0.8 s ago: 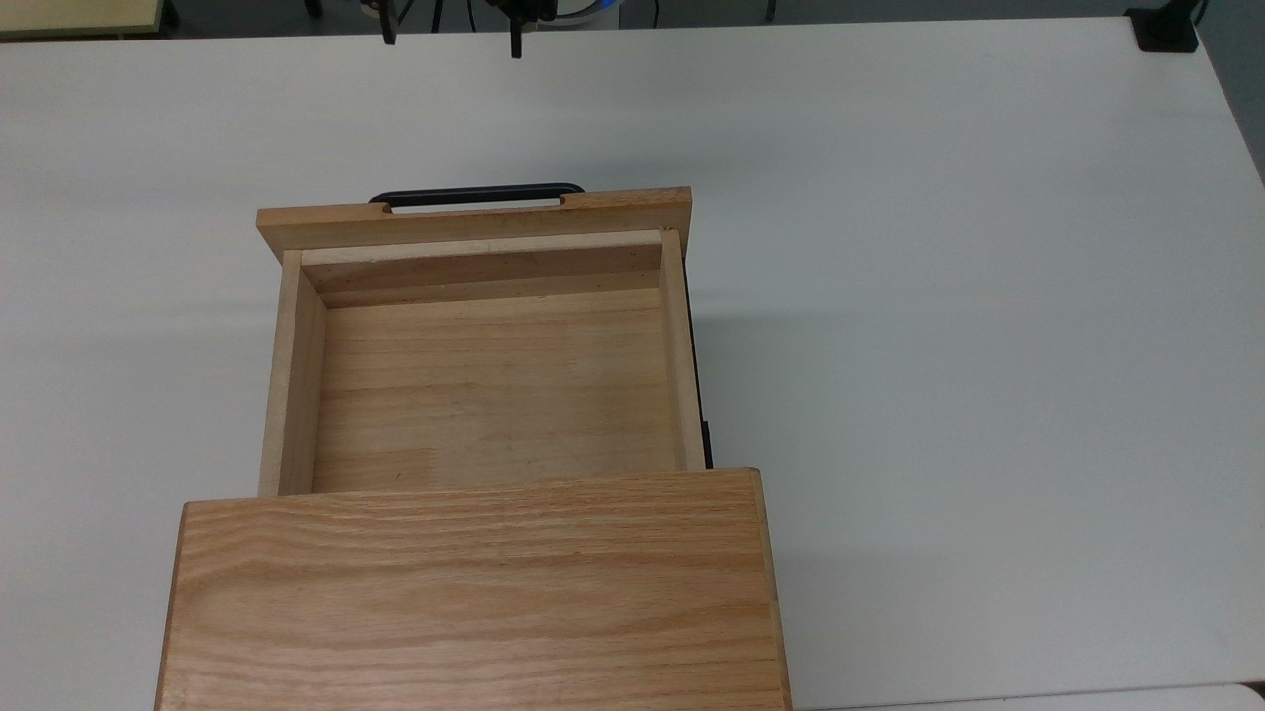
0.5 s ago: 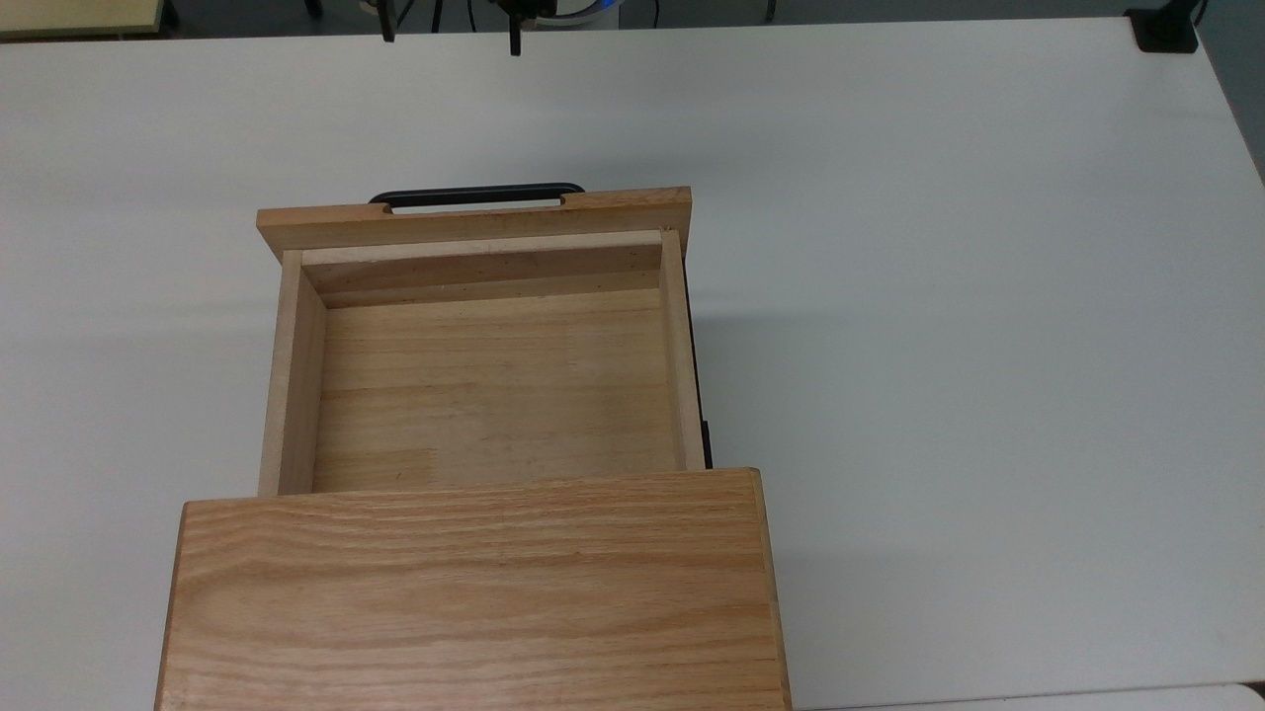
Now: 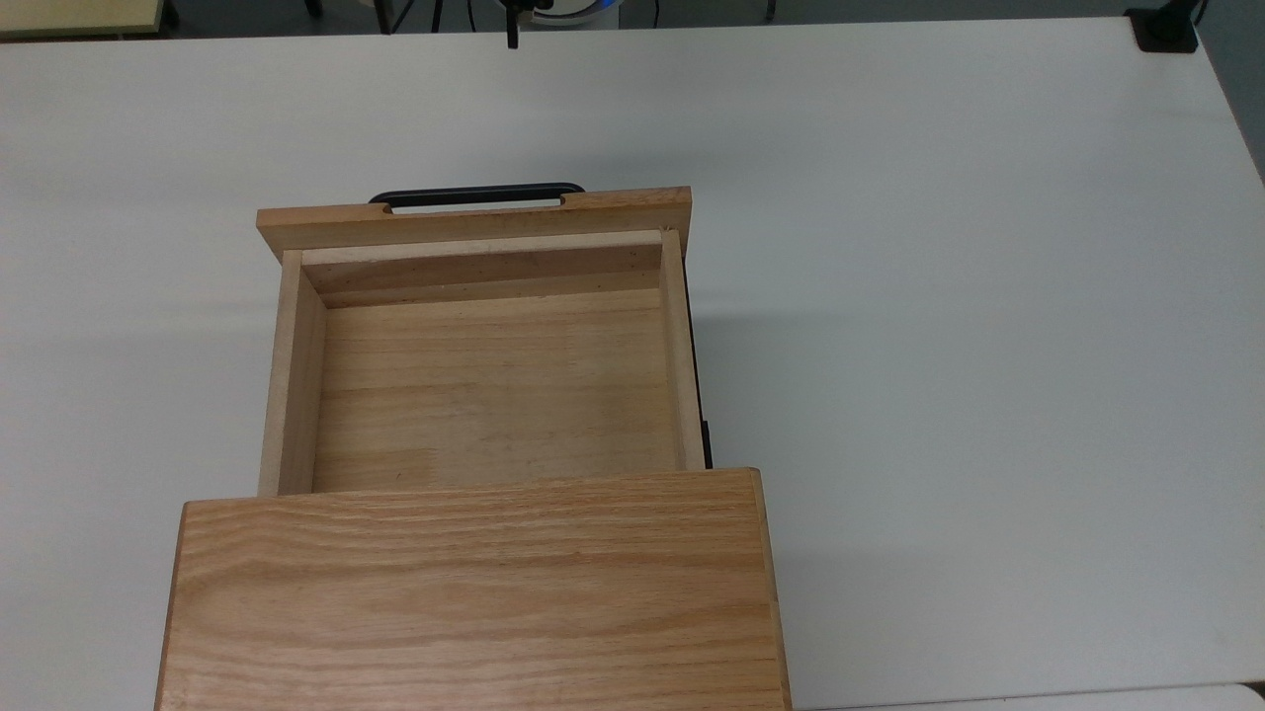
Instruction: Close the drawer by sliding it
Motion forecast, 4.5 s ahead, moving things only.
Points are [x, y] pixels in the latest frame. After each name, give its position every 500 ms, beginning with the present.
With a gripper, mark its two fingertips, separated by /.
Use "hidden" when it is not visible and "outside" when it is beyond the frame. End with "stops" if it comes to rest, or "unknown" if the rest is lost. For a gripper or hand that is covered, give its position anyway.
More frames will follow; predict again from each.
wooden drawer with black handle: [486, 355] [486, 355] [486, 355] [485, 370] [482, 454] [478, 585] [476, 656] stops
gripper: [396, 31]/[510, 44] [432, 47]/[480, 52] [475, 87]/[481, 87] [489, 188]/[494, 189] [485, 287]/[490, 287] [500, 414]/[506, 415] [518, 489]/[519, 490] [486, 439]/[488, 439] [464, 208]/[486, 212] [407, 109]/[514, 125]

